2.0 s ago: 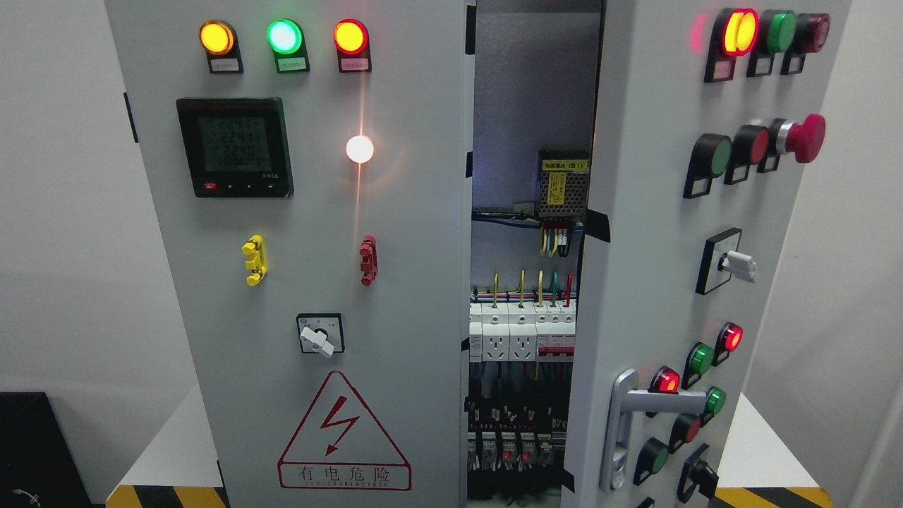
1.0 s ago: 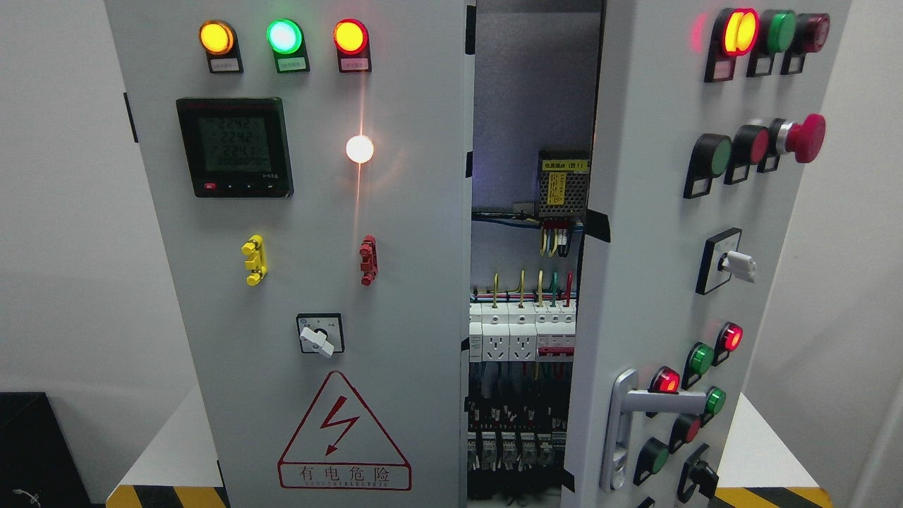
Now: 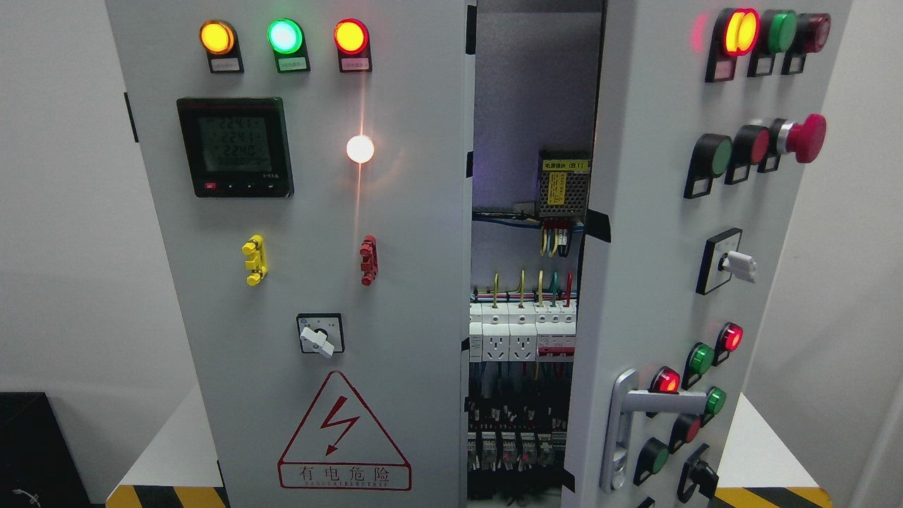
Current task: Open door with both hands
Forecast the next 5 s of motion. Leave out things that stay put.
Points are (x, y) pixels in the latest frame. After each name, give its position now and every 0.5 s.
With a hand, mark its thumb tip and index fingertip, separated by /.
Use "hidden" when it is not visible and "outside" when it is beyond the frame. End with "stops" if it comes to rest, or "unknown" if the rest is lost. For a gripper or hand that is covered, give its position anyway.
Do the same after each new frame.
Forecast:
left hand: outside outside outside outside outside (329, 471)/(416, 422) (340, 371)/(442, 334) (352, 269)/(467, 245) (404, 218)/(521, 220) (456, 196)/(572, 215) (500, 188)/(605, 216)

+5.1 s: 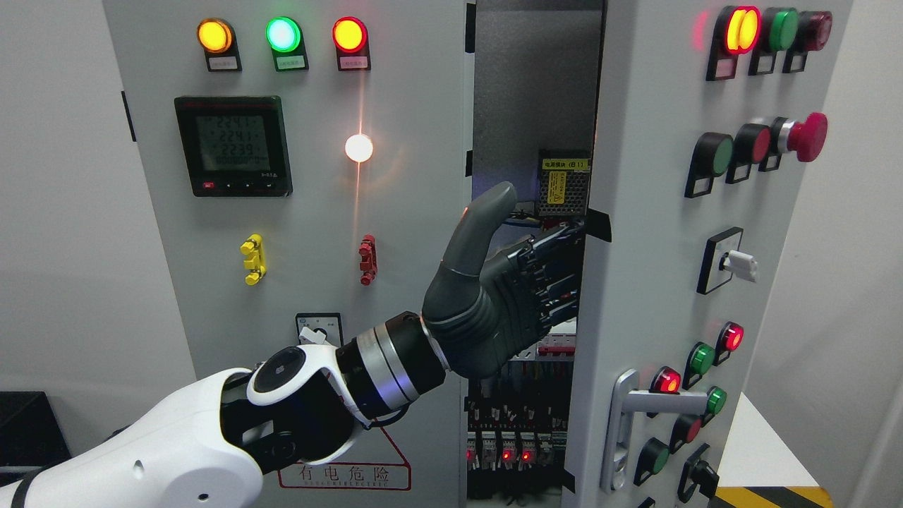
grey cabinet door with handle and push buttons: (689, 251) (693, 251) (725, 252) (765, 256) (806, 271) (826, 285) (830, 290) stops
left hand: (509, 186)/(611, 216) (539, 192)/(628, 226) (577, 203)/(667, 240) (631, 225)/(739, 261) (698, 246)/(831, 287) (786, 259)/(891, 308) (839, 268)/(902, 322) (866, 280)/(902, 338) (892, 291)/(902, 353) (902, 300)/(902, 364) (902, 307)/(902, 372)

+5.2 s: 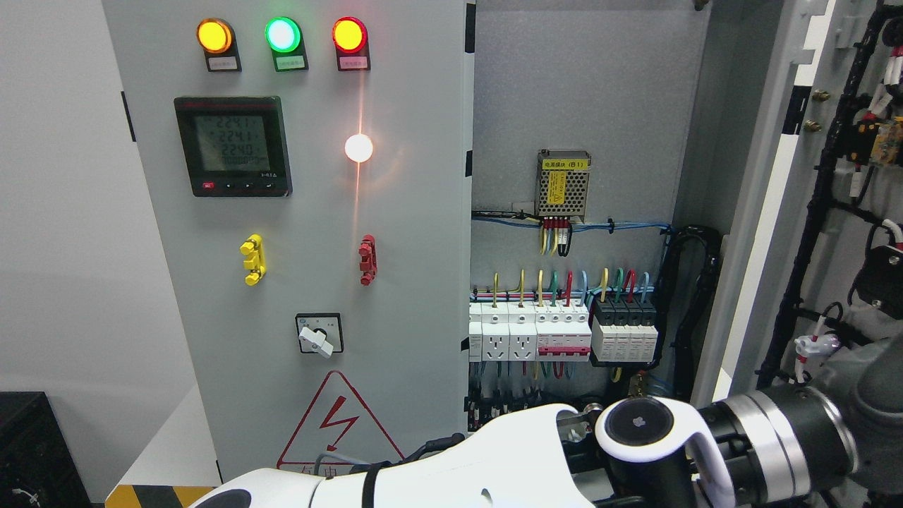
left hand: (902, 310)/(902, 375) (902, 292)/(902, 356) (902, 259)/(902, 320) (780, 258)/(887, 302) (638, 279)/(763, 311) (542, 348)/(649, 373) outside outside outside outside outside

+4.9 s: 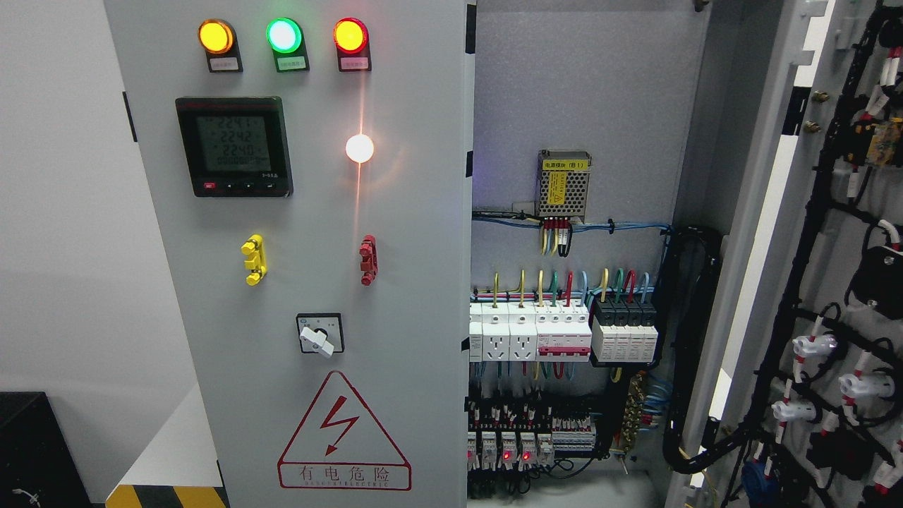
right hand: outside outside outside outside outside outside outside (626, 507)/(593, 447) (616, 457)/(585, 394) (603, 396)/(573, 339) (583, 341)/(551, 295)

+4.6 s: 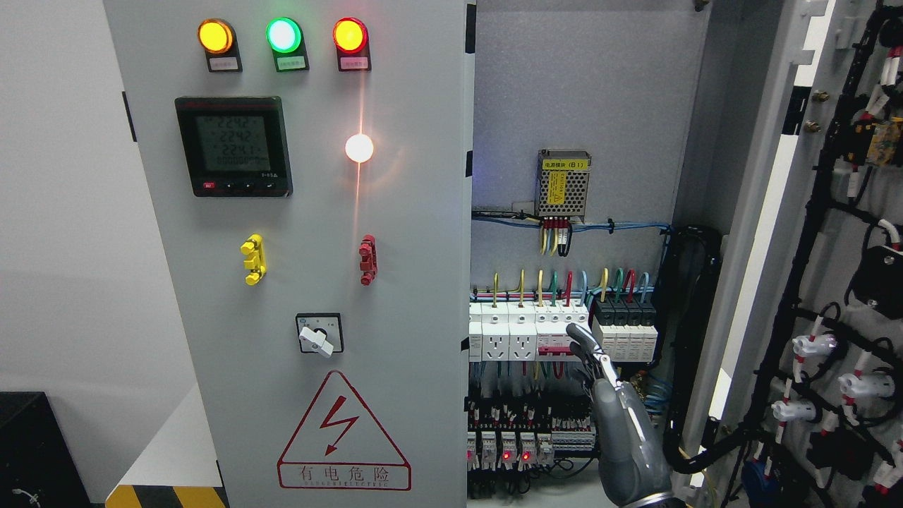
right hand: (600, 382)/(570, 327) (579, 329)/(546, 287) (560, 302)/(531, 270) (551, 290)/(519, 264) (539, 279)/(501, 258) (528, 273)/(487, 259) (520, 263)/(475, 254) (511, 251)/(463, 245) (507, 246)/(458, 242) (511, 244)/(460, 243) (515, 242)/(458, 243)

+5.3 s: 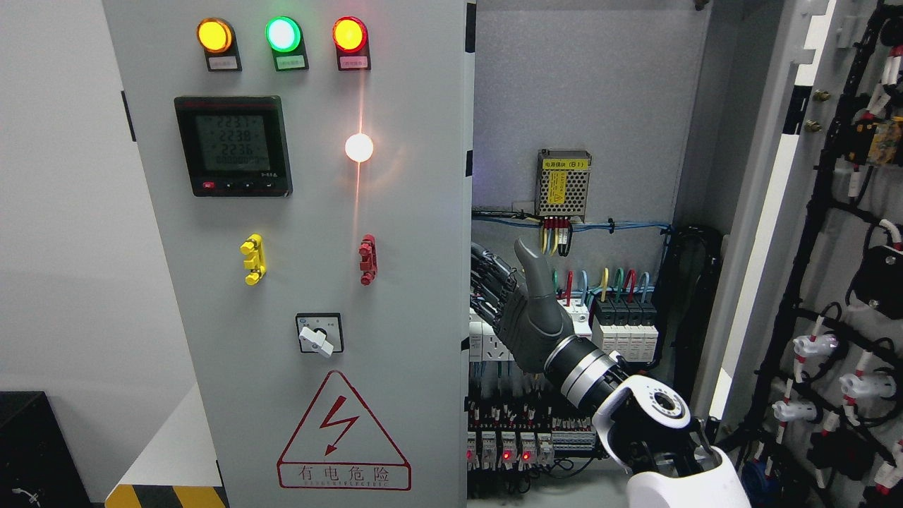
right hand: (518, 241)/(457, 243) (513, 243)/(451, 248) (510, 243)/(448, 250) (512, 238)/(449, 247) (514, 238)/(450, 247) (515, 241)/(450, 249) (514, 248)/(448, 257) (512, 256)/(445, 265) (512, 264)/(443, 274) (517, 271)/(443, 280) (515, 274)/(435, 285)

